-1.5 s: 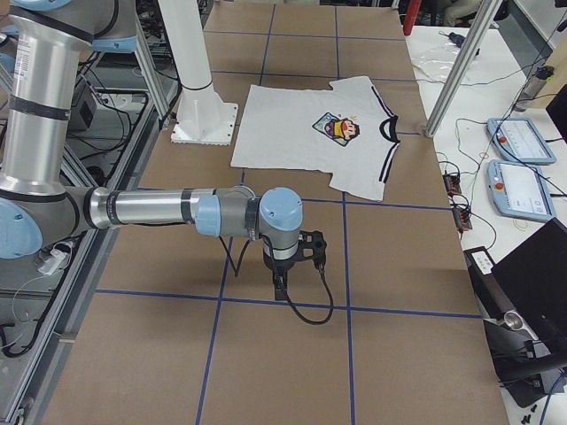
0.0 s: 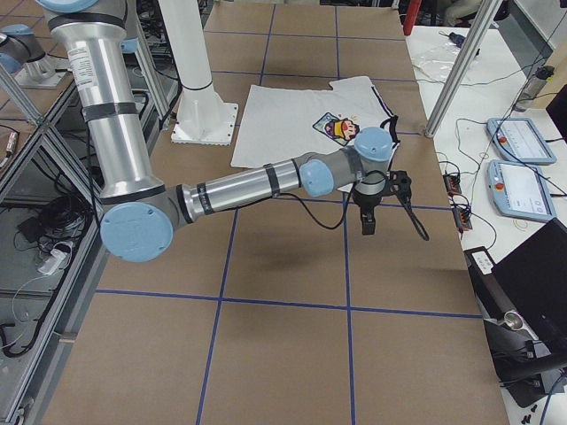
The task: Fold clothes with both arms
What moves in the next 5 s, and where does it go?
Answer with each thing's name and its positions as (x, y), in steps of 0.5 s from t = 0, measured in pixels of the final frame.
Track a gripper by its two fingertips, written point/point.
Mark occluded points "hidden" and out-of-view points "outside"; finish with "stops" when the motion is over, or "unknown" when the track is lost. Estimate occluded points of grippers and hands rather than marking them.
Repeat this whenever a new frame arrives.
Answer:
robot's right gripper: (363, 207)/(367, 232) (388, 185)/(390, 207) (393, 180)/(395, 199) (385, 185)/(386, 202) (385, 186)/(385, 202) (382, 188)/(382, 204) (381, 192)/(381, 204) (380, 195)/(380, 205) (380, 199)/(380, 199) (383, 183)/(383, 184) (389, 155)/(389, 155)

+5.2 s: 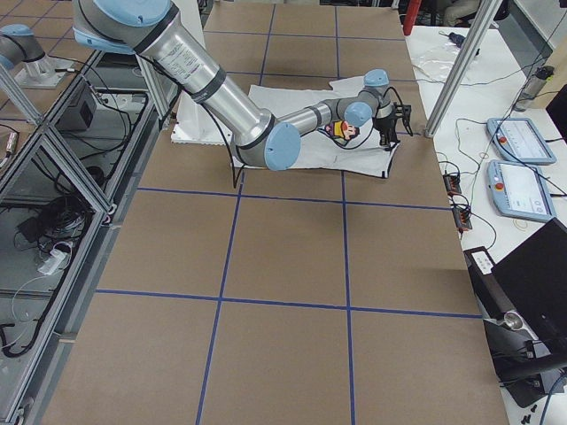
robot's left gripper: outside outside outside outside (364, 8)/(358, 14) (366, 35)/(365, 41) (367, 58)/(368, 65) (365, 71)/(367, 77) (363, 75)/(365, 81) stops
robot's right gripper: (388, 150)/(388, 151) (384, 147)/(384, 147) (387, 138)/(386, 147) (404, 131)/(406, 146) (402, 168)/(409, 189) (390, 189)/(398, 212) (389, 192)/(396, 215) stops

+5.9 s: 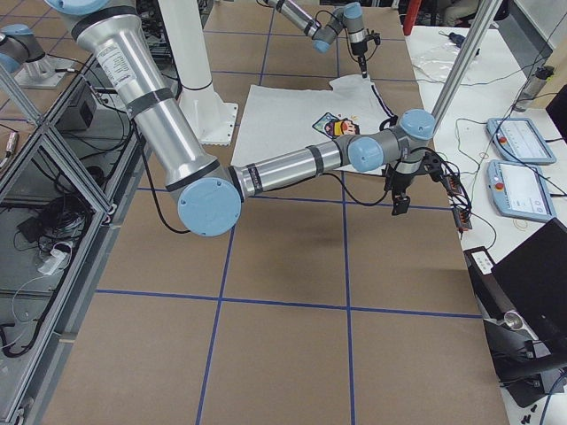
robot's left gripper: (365, 78)/(365, 78) (368, 76)/(368, 76) (367, 92)/(367, 92) (369, 105)/(369, 106) (364, 99)/(366, 106) (344, 83)/(344, 91) (318, 66)/(316, 71) (290, 70)/(288, 75) (269, 77)/(267, 82) (256, 82)/(256, 87) (254, 85)/(254, 89)
robot's right gripper: (387, 191)/(395, 214) (387, 192)/(394, 214) (387, 192)/(394, 214) (387, 192)/(394, 214) (387, 191)/(394, 214) (377, 181)/(380, 203) (325, 155)/(321, 176) (274, 134)/(267, 153) (255, 134)/(246, 152) stops

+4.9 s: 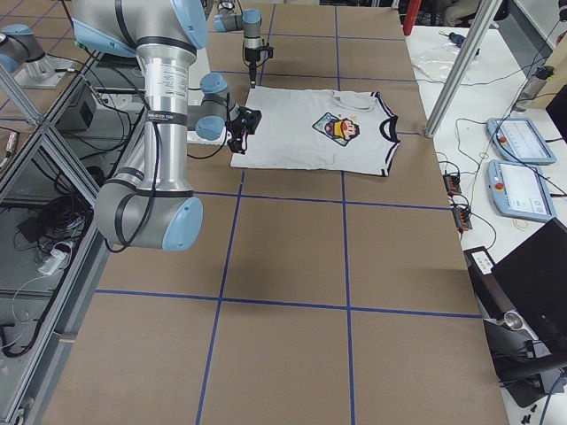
robot's left gripper: (254, 85)/(254, 89) (254, 87)/(254, 89) (254, 85)/(254, 86) (253, 83)/(253, 85) (252, 84)/(252, 87) (252, 85)/(251, 88) (252, 87)/(252, 89) (253, 87)/(252, 89) (253, 85)/(253, 86) (254, 79)/(254, 79) (256, 77)/(256, 77)
robot's right gripper: (253, 135)/(244, 154) (253, 136)/(244, 154) (253, 136)/(244, 154) (252, 136)/(244, 154) (252, 136)/(244, 154) (252, 136)/(244, 154) (252, 137)/(244, 155) (252, 137)/(243, 155) (250, 140)/(241, 158) (247, 146)/(238, 163) (243, 154)/(236, 168)

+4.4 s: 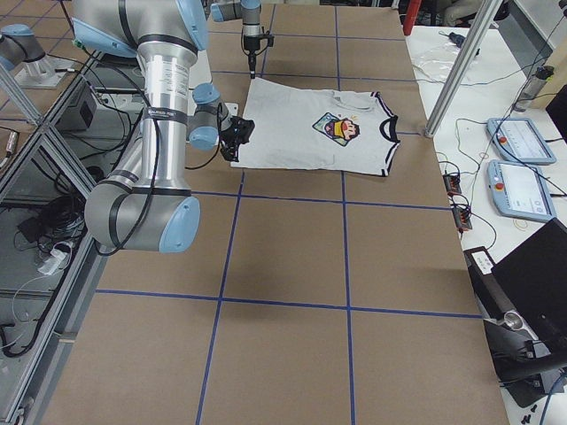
robot's left gripper: (254, 80)/(254, 80) (256, 77)/(256, 77) (256, 75)/(256, 75) (256, 74)/(256, 74) (256, 73)/(256, 74) (256, 73)/(256, 73) (256, 73)/(256, 73) (256, 74)/(256, 74) (256, 74)/(256, 74) (255, 72)/(255, 72) (247, 55)/(247, 55)
robot's right gripper: (247, 143)/(238, 161) (245, 153)/(236, 168) (239, 154)/(232, 166) (237, 158)/(231, 170) (235, 160)/(230, 169) (234, 161)/(231, 168) (234, 159)/(231, 166) (235, 159)/(232, 165) (234, 163)/(232, 168) (234, 158)/(234, 158) (229, 133)/(229, 133)

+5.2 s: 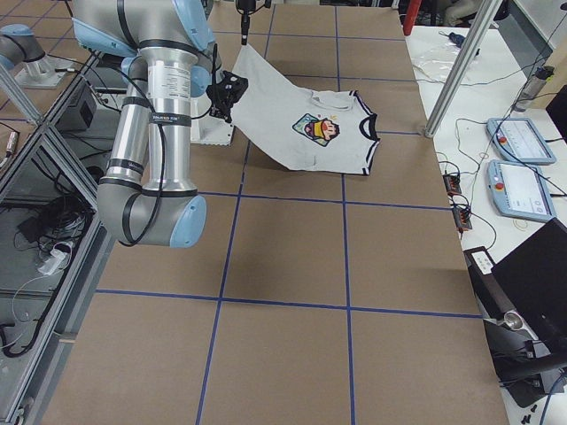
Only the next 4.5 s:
white printed T-shirt: (302, 121) (315, 124) (327, 127) (330, 129) (333, 130) stops
robot's left gripper: (245, 46)/(245, 46) (279, 57)/(279, 57) (321, 56)/(321, 56) (338, 62)/(338, 62) (351, 74)/(351, 74) (355, 81)/(355, 81) (355, 85)/(355, 85) (354, 82)/(353, 87) (340, 75)/(337, 82) (314, 84)/(311, 89)
robot's right gripper: (230, 122)/(230, 122) (262, 113)/(262, 113) (314, 117)/(314, 117) (350, 123)/(350, 123) (367, 138)/(367, 138) (368, 156)/(368, 156) (362, 161)/(362, 161) (367, 160)/(366, 167) (373, 156)/(373, 172) (373, 157)/(373, 173)

